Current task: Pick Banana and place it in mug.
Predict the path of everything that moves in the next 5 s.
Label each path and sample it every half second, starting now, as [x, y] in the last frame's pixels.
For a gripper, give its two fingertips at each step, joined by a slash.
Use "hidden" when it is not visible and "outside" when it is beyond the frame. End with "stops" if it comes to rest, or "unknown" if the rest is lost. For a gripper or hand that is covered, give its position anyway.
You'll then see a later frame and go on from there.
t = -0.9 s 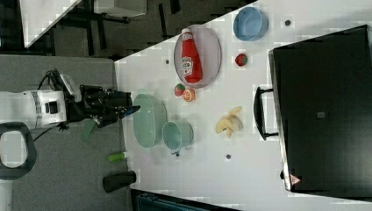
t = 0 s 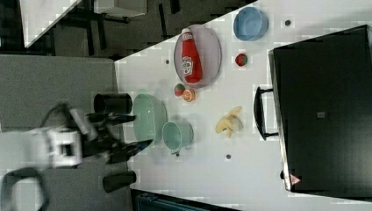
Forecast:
peeled yellow banana: [230, 122] [230, 122] [229, 122] [226, 123] [223, 123] [192, 125] [155, 127] [147, 131] [159, 134] [170, 138] [175, 135]
black robot gripper: [136, 117]/[153, 140] [179, 120]/[195, 138] [212, 123]/[227, 136] [216, 123]/[228, 132] [220, 123]/[228, 128] [189, 126]/[198, 130] [152, 129]/[161, 133] [144, 132]/[152, 137] [155, 135]/[162, 140] [165, 137]/[172, 144] [159, 133]/[168, 146]

